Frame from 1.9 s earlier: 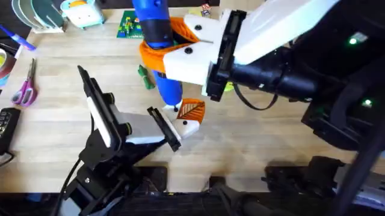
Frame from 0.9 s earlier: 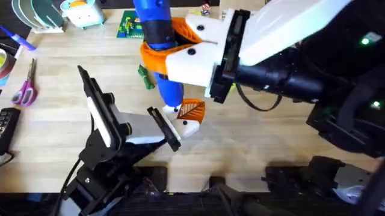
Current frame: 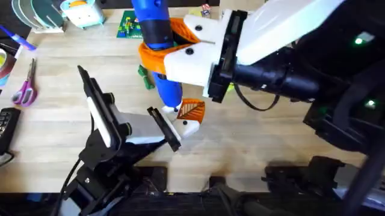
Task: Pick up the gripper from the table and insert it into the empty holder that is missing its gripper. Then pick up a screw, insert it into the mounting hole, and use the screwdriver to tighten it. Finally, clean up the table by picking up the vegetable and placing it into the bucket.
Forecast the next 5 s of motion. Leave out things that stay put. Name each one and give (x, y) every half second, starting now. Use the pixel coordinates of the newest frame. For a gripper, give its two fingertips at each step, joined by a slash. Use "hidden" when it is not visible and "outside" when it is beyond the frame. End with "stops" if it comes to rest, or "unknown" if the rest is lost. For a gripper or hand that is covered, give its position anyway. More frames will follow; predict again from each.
blue electric screwdriver: (160, 46) (160, 47) (161, 49) (190, 26) (222, 24) (243, 43) (242, 46) stops
robot's left gripper: (205, 104)/(205, 104) (205, 104)/(205, 104) (205, 104)/(205, 104) (205, 104)/(205, 104) (205, 104)/(205, 104) (205, 104)/(205, 104) (205, 104)/(205, 104) (203, 102)/(206, 106) (193, 90)/(216, 117) (165, 77)/(197, 99) (111, 66)/(156, 81)
robot's right gripper: (145, 36)/(146, 36) (145, 37)/(146, 36) (148, 42)/(148, 41) outside (221, 11)/(221, 10) (236, 51)/(236, 51) (236, 61)/(238, 35) (243, 40)/(263, 11) (246, 24)/(281, 1) (230, 30)/(260, 15) (229, 27)/(258, 19)

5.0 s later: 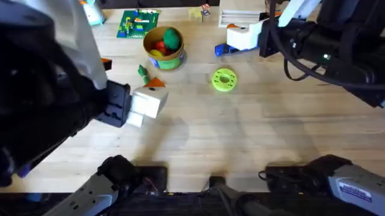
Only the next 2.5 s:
green toy vegetable: (146, 77) (146, 77) (146, 77) (146, 77) (141, 58) (135, 34)
robot's left gripper: (111, 66)/(156, 81) (106, 72)/(147, 70) (123, 84)/(151, 75) (131, 84)/(153, 76) (145, 84)/(145, 84) (135, 35)/(135, 35)

